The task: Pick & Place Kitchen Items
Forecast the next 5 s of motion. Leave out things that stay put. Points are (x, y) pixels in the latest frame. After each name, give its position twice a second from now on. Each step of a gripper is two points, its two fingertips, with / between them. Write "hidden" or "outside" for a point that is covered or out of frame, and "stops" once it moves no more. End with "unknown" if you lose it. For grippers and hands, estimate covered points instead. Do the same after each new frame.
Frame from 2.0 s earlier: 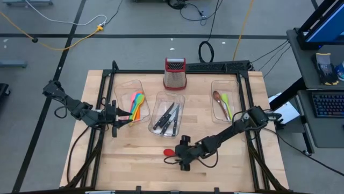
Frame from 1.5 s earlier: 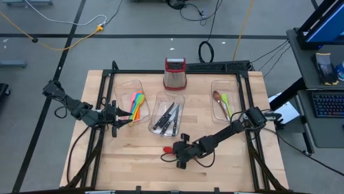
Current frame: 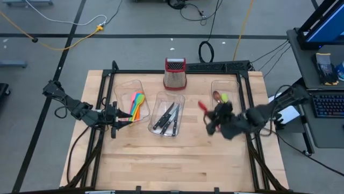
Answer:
red spoon: (209, 115) (214, 112) (218, 109) (221, 107) (220, 107) stops
robot's left gripper: (133, 117)/(133, 122) (133, 117)/(133, 122) (133, 117)/(133, 122) (133, 117)/(133, 122) (133, 117)/(133, 122) (133, 117)/(133, 122) (133, 116)/(133, 122) (131, 109)/(132, 115) (129, 111)/(128, 117) (130, 112)/(130, 118) (130, 109)/(130, 115)
robot's right gripper: (204, 114)/(204, 114) (216, 95)/(216, 95) (220, 99)/(221, 98) (219, 102)/(220, 102) (214, 101)/(216, 100) (207, 101)/(211, 99) (207, 107)/(208, 107) (212, 113)/(212, 113) (217, 121)/(217, 121) (217, 130)/(217, 130) (217, 131)/(217, 131)

